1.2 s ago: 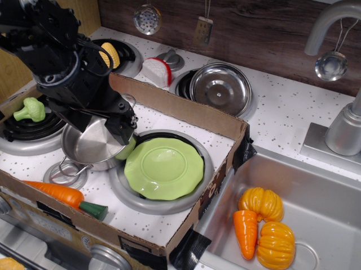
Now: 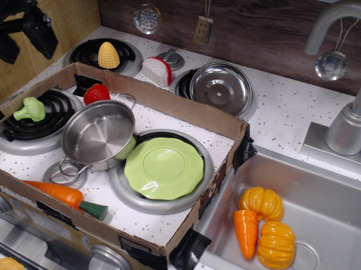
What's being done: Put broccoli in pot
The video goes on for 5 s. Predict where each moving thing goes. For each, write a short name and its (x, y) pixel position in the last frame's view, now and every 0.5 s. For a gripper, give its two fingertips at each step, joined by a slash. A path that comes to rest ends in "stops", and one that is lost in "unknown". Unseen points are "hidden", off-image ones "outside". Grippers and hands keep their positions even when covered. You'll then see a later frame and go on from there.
green toy broccoli: (31, 110) (31, 110) (31, 110) (31, 110) (31, 110) (31, 110) (33, 110) (36, 109) (37, 105) (39, 86) (51, 73)
black robot gripper: (12, 64)/(50, 59) (12, 76)/(52, 68) (11, 89)/(54, 77) (12, 101)/(55, 85) (16, 111)/(53, 92) (20, 124)/(51, 105) (21, 126)/(50, 106) (23, 123)/(49, 104) (25, 114)/(47, 100) (27, 96)/(53, 80) (38, 83)/(69, 67)

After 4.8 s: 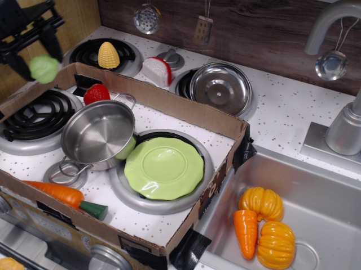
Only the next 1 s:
green toy broccoli: (43, 69) (60, 83) (66, 108)
black robot gripper: (30, 80)/(60, 62) (47, 90)/(79, 78) (56, 108)/(83, 108)

